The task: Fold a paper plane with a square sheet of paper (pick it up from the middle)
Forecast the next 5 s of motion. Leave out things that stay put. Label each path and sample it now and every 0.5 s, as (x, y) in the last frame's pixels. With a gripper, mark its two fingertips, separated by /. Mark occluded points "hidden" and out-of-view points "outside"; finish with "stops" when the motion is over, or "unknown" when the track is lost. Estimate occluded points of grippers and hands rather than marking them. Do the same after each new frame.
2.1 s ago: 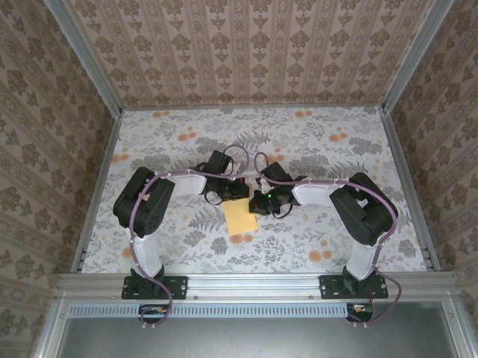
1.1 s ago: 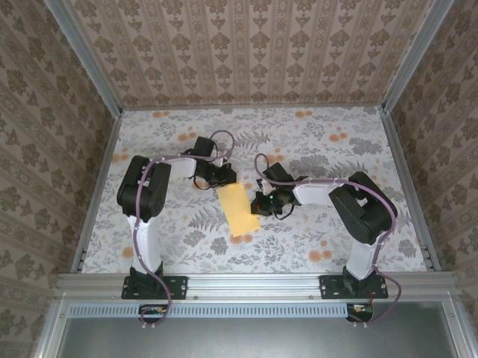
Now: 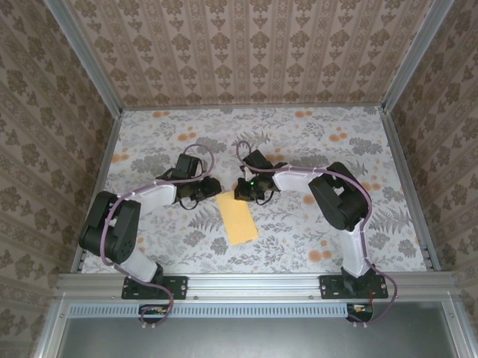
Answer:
yellow folded paper: (237, 216) (244, 208) (246, 205) stops
robot's left gripper: (214, 192)/(219, 189) (216, 205)/(232, 198) (221, 221)/(240, 211) (225, 226)/(243, 216) (229, 225)/(244, 218) (234, 224)/(247, 217) (237, 218)/(247, 212) (236, 210)/(244, 205) (238, 212)/(241, 210) (238, 215)/(241, 213) (238, 220)/(242, 217)
robot's right gripper: (237, 198)/(237, 198) (251, 187)/(255, 188) (255, 199)/(259, 201) (256, 201)/(260, 203) (257, 201)/(260, 203) (257, 201)/(260, 203) (257, 201)/(259, 202) (256, 201)/(259, 202) (253, 198)/(255, 198) (252, 216)/(253, 217) (252, 219)/(253, 219)

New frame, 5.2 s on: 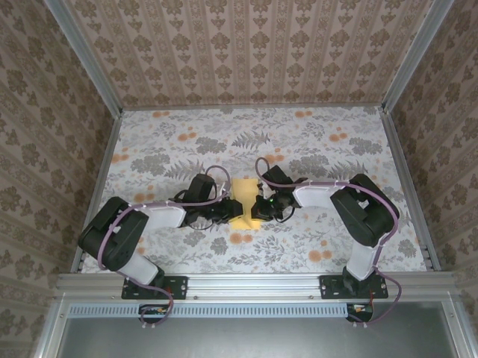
robot's left gripper: (242, 215)/(245, 213) (243, 213)/(249, 209) (244, 212)/(250, 208) (245, 211)/(249, 208) (244, 210)/(248, 208) (248, 206)/(251, 204) (249, 206)/(252, 204) (249, 210)/(253, 208) stops
robot's right gripper: (252, 218)/(253, 218) (252, 218)/(253, 218) (257, 209)/(261, 210) (252, 208)/(257, 210) (254, 210)/(254, 210) (256, 208)/(256, 208) (257, 206)/(257, 206) (257, 205)/(258, 205) stops

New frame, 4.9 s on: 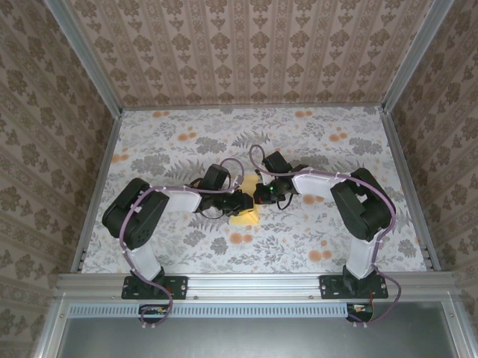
robot's left gripper: (252, 210)/(255, 208) (251, 208)/(254, 207) (251, 207)/(253, 206) (250, 210)/(252, 209) (251, 210)/(252, 209) (249, 205)/(250, 205) (250, 203)/(252, 202) (250, 202)/(251, 201) (243, 207)/(245, 206) (240, 214)/(242, 214) (240, 214)/(242, 214)

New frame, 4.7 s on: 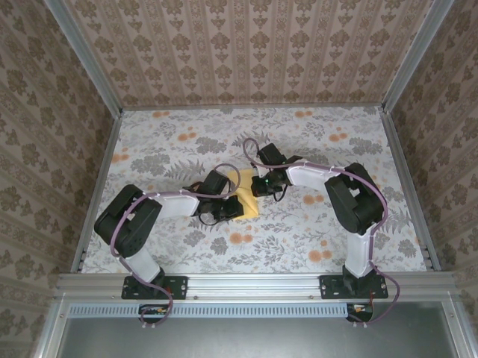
robot's left gripper: (240, 215)/(242, 214) (242, 210)/(244, 209) (245, 195)/(247, 194) (246, 196)/(247, 195) (244, 198)/(246, 197) (245, 198)/(247, 197) (245, 200)/(247, 199) stops
robot's right gripper: (254, 193)/(255, 193) (254, 194)/(255, 194) (255, 194)/(255, 194) (254, 194)/(254, 194) (253, 195)/(253, 195) (253, 193)/(253, 193) (253, 193)/(253, 193) (252, 193)/(253, 193) (252, 192)/(257, 191) (256, 198)/(256, 198) (250, 208)/(250, 208)

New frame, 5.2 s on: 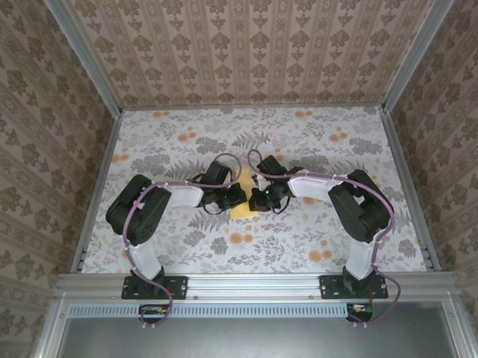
yellow folded paper: (241, 193) (241, 193) (242, 193) (241, 194) (239, 195) (235, 201) (234, 203) (233, 204) (234, 204) (238, 204) (239, 203)
robot's left gripper: (244, 201)/(245, 201) (244, 201)/(245, 201) (244, 201)/(245, 201) (244, 201)/(245, 201) (235, 200)/(236, 199) (233, 199)/(234, 198) (238, 207)/(239, 206) stops
robot's right gripper: (251, 210)/(251, 210) (254, 214)/(255, 214) (254, 209)/(254, 209) (254, 209)/(254, 209) (255, 209)/(255, 209) (251, 216)/(251, 216) (249, 213)/(251, 213) (237, 188)/(240, 188) (237, 192)/(239, 192) (245, 192)/(247, 193) (247, 191)/(251, 192)

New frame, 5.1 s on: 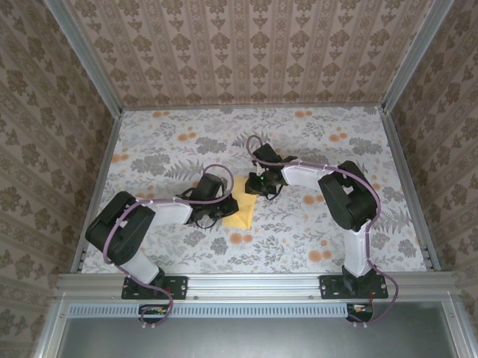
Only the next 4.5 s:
robot's right gripper: (247, 192)/(251, 192) (249, 203)/(257, 205) (247, 207)/(253, 209) (249, 205)/(249, 205) (250, 204)/(250, 204) (250, 204)/(250, 204) (250, 204)/(250, 204) (248, 202)/(251, 202) (251, 213)/(252, 213) (246, 220)/(246, 220)

